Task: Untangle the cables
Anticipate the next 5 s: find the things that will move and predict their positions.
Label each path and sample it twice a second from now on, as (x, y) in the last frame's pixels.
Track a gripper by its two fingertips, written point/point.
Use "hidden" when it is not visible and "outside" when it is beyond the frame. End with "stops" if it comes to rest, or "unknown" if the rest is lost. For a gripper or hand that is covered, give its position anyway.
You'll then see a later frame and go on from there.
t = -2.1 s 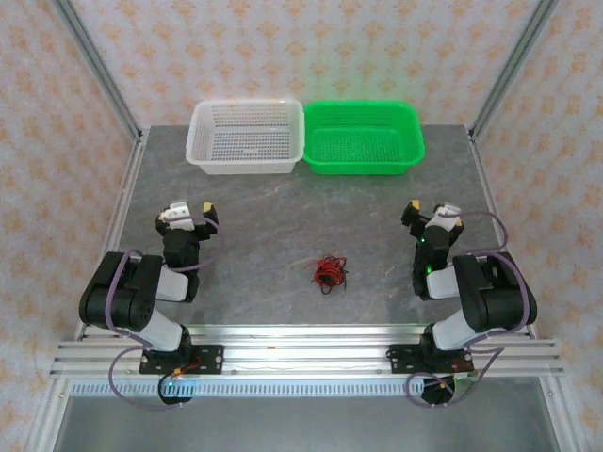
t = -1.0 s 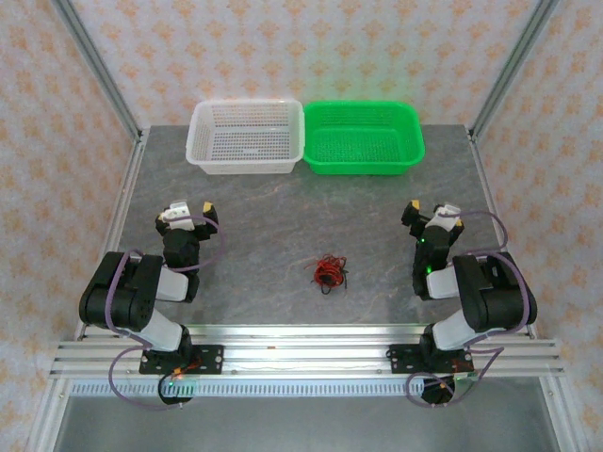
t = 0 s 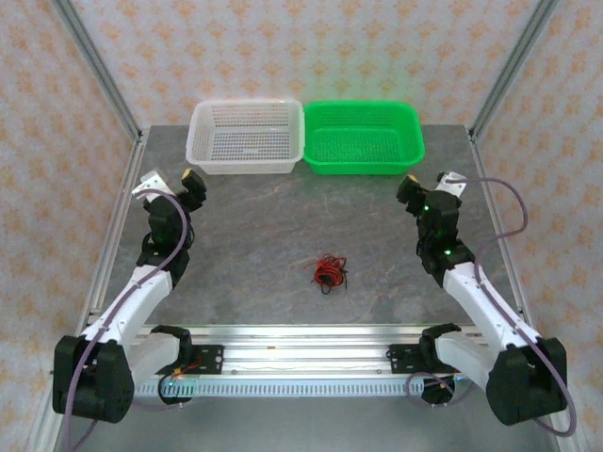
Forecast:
red cable: (329, 269) (329, 269) (329, 269) (323, 269) (329, 238) (323, 234) (316, 233) (310, 231) (304, 229) (297, 223) (293, 222)
red cable: (329, 270) (329, 270) (329, 270) (323, 270) (329, 239) (323, 235) (316, 235) (310, 233) (303, 231) (295, 225) (292, 224)
black cable: (331, 277) (331, 277) (331, 277) (325, 277) (332, 247) (326, 242) (320, 241) (315, 238) (310, 234) (300, 227) (298, 223)
robot's left gripper: (161, 187)/(187, 172) (204, 209)/(230, 197) (209, 218)/(235, 207) (220, 221)/(246, 211) (253, 231)/(276, 229) (291, 235)/(305, 239) (308, 229)/(319, 236) (312, 238)/(312, 238) (295, 229)/(295, 229) (286, 225)/(286, 225) (285, 223)/(285, 223)
robot's right gripper: (413, 179)/(442, 191) (337, 249)/(364, 254) (324, 270)/(349, 272) (324, 269)/(326, 269) (338, 239)/(339, 239) (331, 231)/(332, 231) (327, 235)/(327, 235) (328, 232)/(329, 231) (322, 218)/(342, 217) (309, 221)/(326, 229) (305, 217)/(309, 220)

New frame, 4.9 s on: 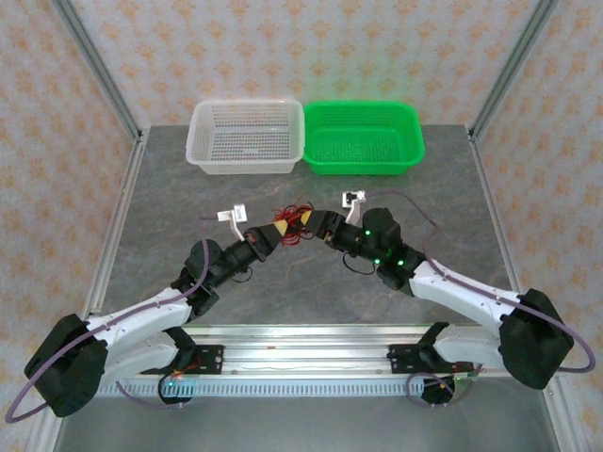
red cable: (293, 222) (296, 221) (310, 213) (311, 208) (309, 209) (307, 215) (303, 228) (299, 241) (295, 253) (291, 253) (287, 252)
red cable: (292, 224) (295, 222) (309, 215) (310, 210) (308, 211) (305, 218) (300, 231) (295, 243) (291, 255) (288, 254) (284, 254)
black cable: (298, 224) (301, 219) (315, 212) (316, 209) (313, 209) (312, 214) (311, 227) (308, 241) (304, 255) (301, 256) (297, 256)
robot's left gripper: (285, 223)/(285, 223) (279, 226)/(280, 226) (266, 229)/(280, 231) (295, 230)/(304, 233) (291, 216)/(300, 216) (295, 219)/(296, 219) (283, 235)/(283, 235) (278, 249)/(279, 249) (280, 255)/(281, 255) stops
robot's right gripper: (304, 217)/(311, 222) (311, 214)/(311, 214) (326, 204)/(326, 204) (330, 203)/(330, 203) (323, 206)/(323, 206) (325, 211)/(325, 212) (331, 223)/(331, 223) (332, 239)/(333, 239) (321, 239)/(340, 246) (300, 239)/(322, 253) (284, 231)/(306, 250)

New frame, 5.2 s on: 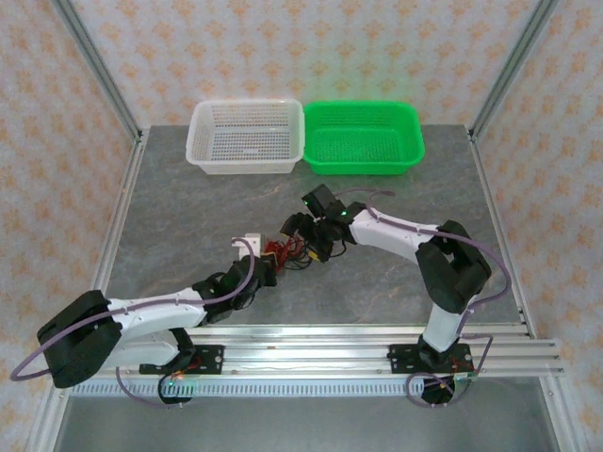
red cable: (285, 251) (284, 253) (283, 254) (284, 255) (286, 255) (292, 231) (296, 231) (301, 232) (306, 228) (310, 224) (310, 223)
red cable: (283, 253) (282, 255) (281, 256) (281, 257) (285, 257) (291, 234) (295, 235) (299, 235) (303, 232) (308, 228) (307, 227)
black cable: (296, 256) (294, 257) (292, 258) (292, 258) (295, 259) (293, 231) (297, 231) (301, 231) (306, 227) (311, 223) (311, 224)
robot's left gripper: (271, 254)/(272, 254) (264, 256)/(265, 256) (266, 257)/(266, 257) (266, 257)/(267, 257) (256, 244)/(276, 246) (256, 232)/(280, 230) (277, 228)/(297, 224) (276, 225)/(289, 220) (263, 215)/(280, 209) (289, 229)/(305, 226) (299, 226)/(312, 224)
robot's right gripper: (286, 235)/(309, 253) (280, 236)/(302, 251) (280, 234)/(304, 250) (276, 249)/(296, 260) (287, 250)/(287, 251) (294, 224)/(295, 224) (300, 219)/(301, 218) (305, 222)/(306, 222) (315, 218)/(316, 218) (313, 214)/(314, 214) (314, 213)/(315, 214)

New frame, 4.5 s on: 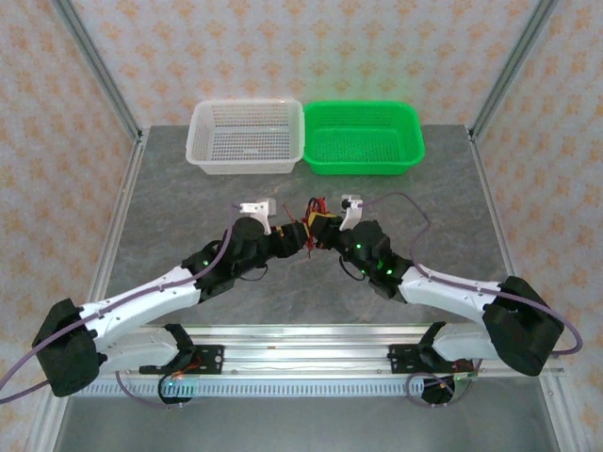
red cable: (310, 224) (310, 223) (309, 223) (309, 221) (308, 217) (309, 223) (310, 242) (290, 245) (294, 246) (295, 247) (300, 247)
red cable: (308, 228) (307, 227) (307, 226) (305, 225) (303, 221) (301, 227) (300, 245) (285, 248) (289, 248) stops
black cable: (311, 223) (311, 224) (312, 224) (312, 223) (314, 221) (317, 227) (321, 246) (303, 247) (307, 249) (309, 250) (317, 251)
robot's left gripper: (288, 229)/(305, 226) (299, 226)/(312, 224) (294, 225)/(309, 224) (291, 229)/(303, 229) (292, 228)/(292, 228) (266, 231)/(266, 231) (260, 241)/(260, 241) (247, 256)/(251, 255) (234, 227)/(257, 218) (256, 241)/(277, 236) (249, 255)/(261, 251)
robot's right gripper: (313, 214)/(314, 214) (314, 213)/(315, 214) (311, 213)/(311, 214) (310, 211)/(311, 211) (310, 210)/(311, 211) (335, 206)/(336, 206) (342, 234)/(342, 234) (338, 236)/(345, 245) (305, 212)/(321, 216) (301, 234)/(312, 236) (314, 234)/(326, 240)

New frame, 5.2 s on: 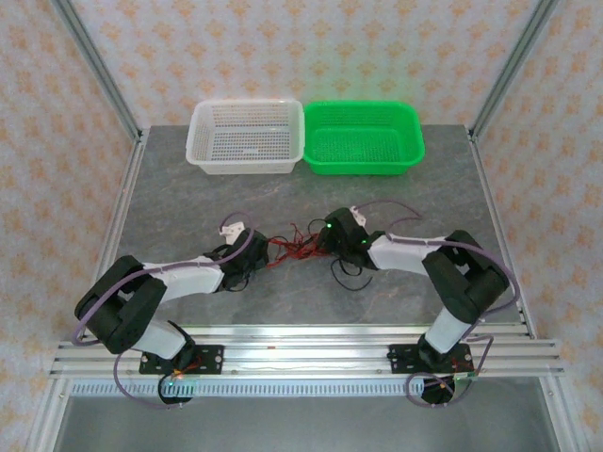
red cable: (303, 247) (307, 249) (291, 250) (291, 250) (291, 250) (279, 246) (312, 241) (338, 236) (338, 236) (338, 236) (323, 232)
red cable: (293, 249) (286, 248) (261, 243) (259, 243) (259, 243) (251, 242) (259, 238) (266, 235) (266, 235) (271, 235) (275, 229)
black cable: (322, 251) (325, 253) (308, 250) (308, 250) (308, 250) (302, 251) (318, 249) (330, 247) (330, 247) (332, 247) (330, 241)
robot's left gripper: (241, 256)/(258, 250) (219, 253)/(239, 245) (190, 238)/(215, 226) (199, 224)/(221, 214) (223, 242)/(223, 242) (199, 247)/(199, 247) (195, 246)/(195, 246) (205, 230)/(213, 226) (205, 221)/(221, 214) (225, 240)/(236, 235) (240, 240)/(251, 235)
robot's right gripper: (325, 237)/(338, 245) (350, 246)/(364, 255) (378, 229)/(393, 235) (325, 223)/(337, 224) (284, 244)/(291, 244) (308, 238)/(315, 237) (355, 236)/(362, 237) (365, 223)/(374, 224) (365, 210)/(380, 215) (379, 248)/(391, 254) (340, 231)/(351, 236)

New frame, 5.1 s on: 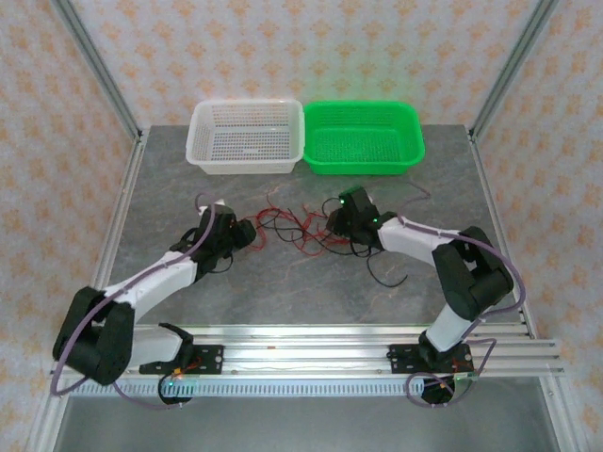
red cable: (320, 232) (320, 232) (320, 232) (320, 232) (320, 232) (315, 222) (313, 212) (318, 197) (317, 157) (377, 113) (379, 88)
red cable: (276, 228) (276, 230) (276, 230) (276, 230) (276, 230) (282, 226) (288, 227) stops
robot's left gripper: (239, 234)/(250, 228) (228, 226)/(242, 219) (226, 229)/(241, 222) (226, 229)/(240, 223) (226, 233)/(240, 226) (242, 232)/(256, 228) (267, 205)/(291, 211) (293, 181)/(317, 190) (299, 213)/(311, 217) (289, 225)/(304, 227) (279, 182)/(304, 189)
robot's right gripper: (333, 223)/(344, 228) (332, 216)/(344, 221) (312, 221)/(325, 228) (303, 216)/(314, 223) (303, 217)/(303, 218) (296, 191)/(296, 191) (293, 178)/(293, 178) (299, 163)/(299, 163) (310, 110)/(310, 110) (352, 50)/(352, 50) (357, 34)/(357, 34)

